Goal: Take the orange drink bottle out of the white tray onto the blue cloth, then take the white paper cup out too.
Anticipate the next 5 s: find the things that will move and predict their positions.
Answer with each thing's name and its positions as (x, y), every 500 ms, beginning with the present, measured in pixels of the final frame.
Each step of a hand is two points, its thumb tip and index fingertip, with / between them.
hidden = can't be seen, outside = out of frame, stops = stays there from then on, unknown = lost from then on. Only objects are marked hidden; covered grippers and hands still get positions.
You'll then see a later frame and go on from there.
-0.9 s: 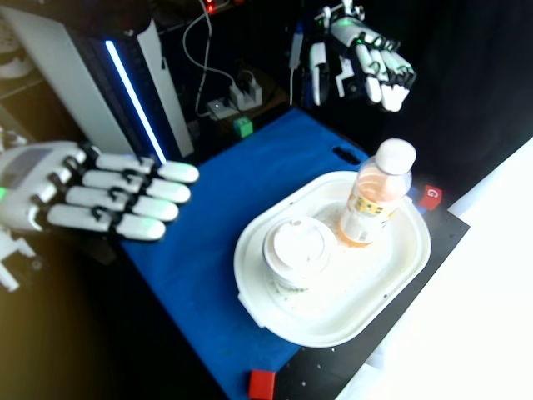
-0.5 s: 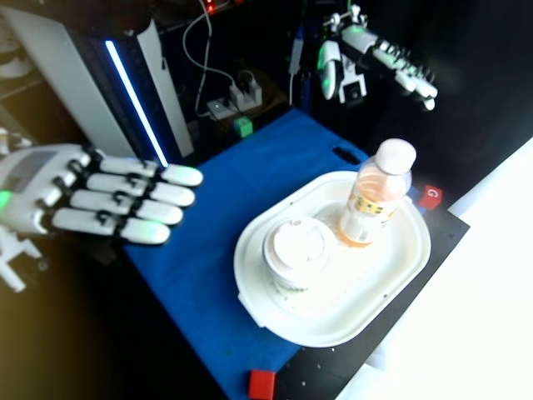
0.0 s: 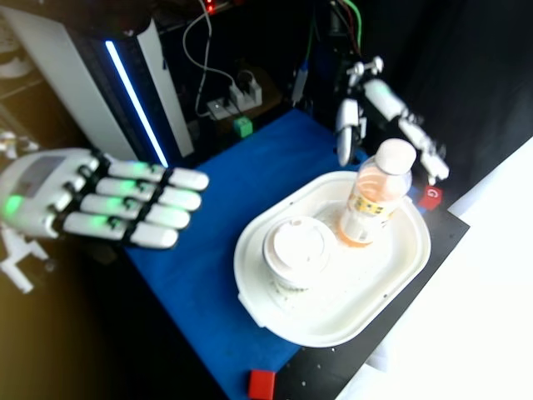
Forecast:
orange drink bottle: (374, 196) (374, 196) (367, 195) (361, 188) (350, 148) (304, 111) (293, 128) (301, 145) stops
left robot hand: (123, 182)/(207, 181) (125, 183)/(207, 184) (125, 184)/(208, 185) (126, 185)/(209, 186) (128, 185)/(211, 186) (134, 186)/(216, 188) (136, 188)/(218, 190) (144, 190)/(226, 193) (191, 195)/(276, 197) (237, 200)/(325, 200) (260, 216)/(352, 229)
right robot hand: (344, 163)/(445, 175) (330, 179)/(463, 208) (330, 186)/(426, 208) (328, 185)/(395, 202) (313, 150)/(376, 166) (272, 113)/(326, 125) (266, 123)/(315, 146) (284, 130)/(346, 156) (298, 112)/(379, 127) (313, 93)/(412, 98) (312, 92)/(410, 96)

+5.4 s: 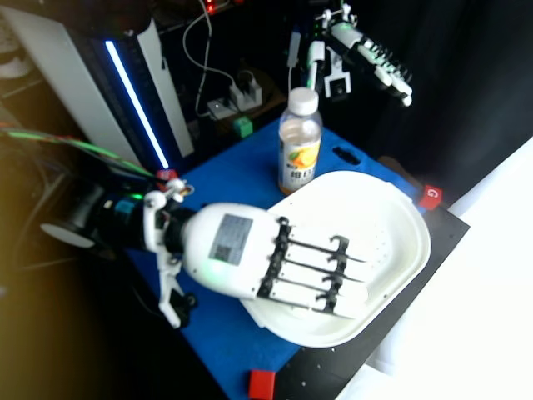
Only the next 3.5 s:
white paper cup with lid: hidden hidden (281, 232) (238, 173) (219, 182) (214, 189) (212, 197) (212, 197)
left robot hand: (279, 229)/(373, 252) (279, 229)/(340, 252) (260, 193)/(331, 204) (208, 125)/(273, 121) (193, 135)/(252, 147) (188, 142)/(252, 152) (185, 148)/(257, 152) (148, 129)/(220, 113)
right robot hand: (311, 92)/(408, 93) (316, 92)/(412, 91) (317, 93)/(416, 94) (323, 93)/(421, 92) (321, 92)/(419, 91) (323, 92)/(418, 91) (325, 93)/(418, 91) (323, 90)/(420, 85)

